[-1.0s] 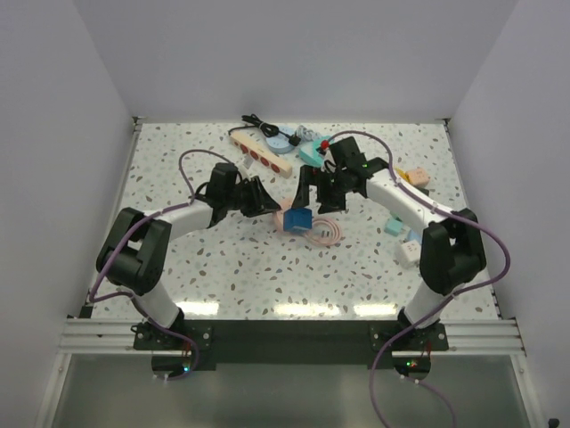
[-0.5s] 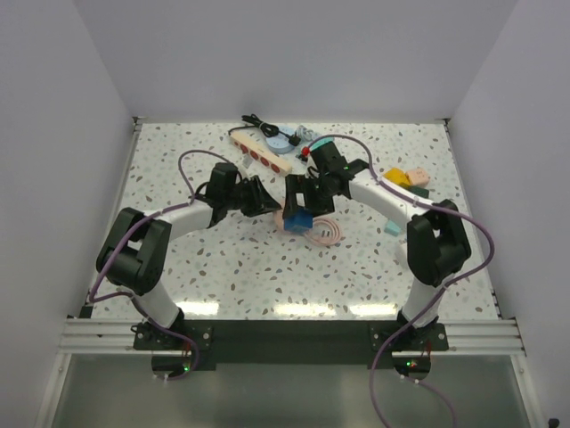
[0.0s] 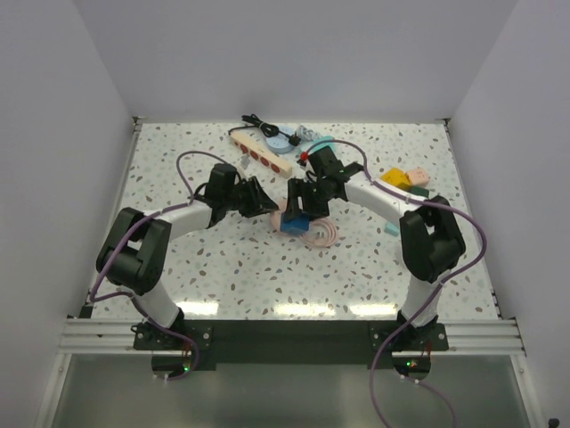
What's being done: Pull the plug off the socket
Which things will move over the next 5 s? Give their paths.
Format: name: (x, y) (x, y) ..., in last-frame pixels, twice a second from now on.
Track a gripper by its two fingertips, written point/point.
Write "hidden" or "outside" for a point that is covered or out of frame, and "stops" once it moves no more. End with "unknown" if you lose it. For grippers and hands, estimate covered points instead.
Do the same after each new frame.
robot's left gripper: (272, 209)/(278, 206) (270, 213)/(287, 205) (270, 219)/(286, 210) (281, 221)/(288, 216) (284, 217)/(290, 212) (290, 212)/(296, 208) (289, 213)/(298, 207) (282, 217)/(298, 205) (295, 211)/(300, 206) stops

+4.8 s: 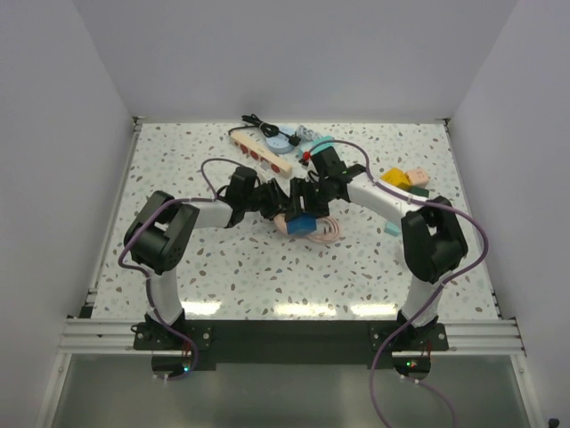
blue cube plug: (301, 222) (308, 220) (340, 215) (372, 211) (375, 224) (372, 231) (371, 235) hidden (381, 204) stops
round pink socket with coiled cord: (289, 221) (292, 223) (285, 215) (278, 207) (263, 177) (252, 168) (243, 166) (238, 174) stops
robot's left gripper: (294, 212)/(300, 208) (295, 211)/(300, 208) (285, 217)/(290, 213) (282, 202)/(287, 199) (264, 164)/(269, 160) (245, 161)/(249, 156) (237, 160)/(244, 144) (224, 161)/(234, 144) (227, 175)/(238, 157) (214, 163)/(227, 143) (200, 162)/(220, 146)
robot's right gripper: (287, 220)/(303, 220) (295, 217)/(309, 218) (328, 197)/(346, 201) (370, 200)/(389, 207) (371, 203)/(398, 215) (367, 182)/(395, 195) (351, 232)/(351, 232) (363, 250)/(364, 250) (383, 228)/(383, 228) (364, 216)/(370, 219) (352, 194)/(378, 204)

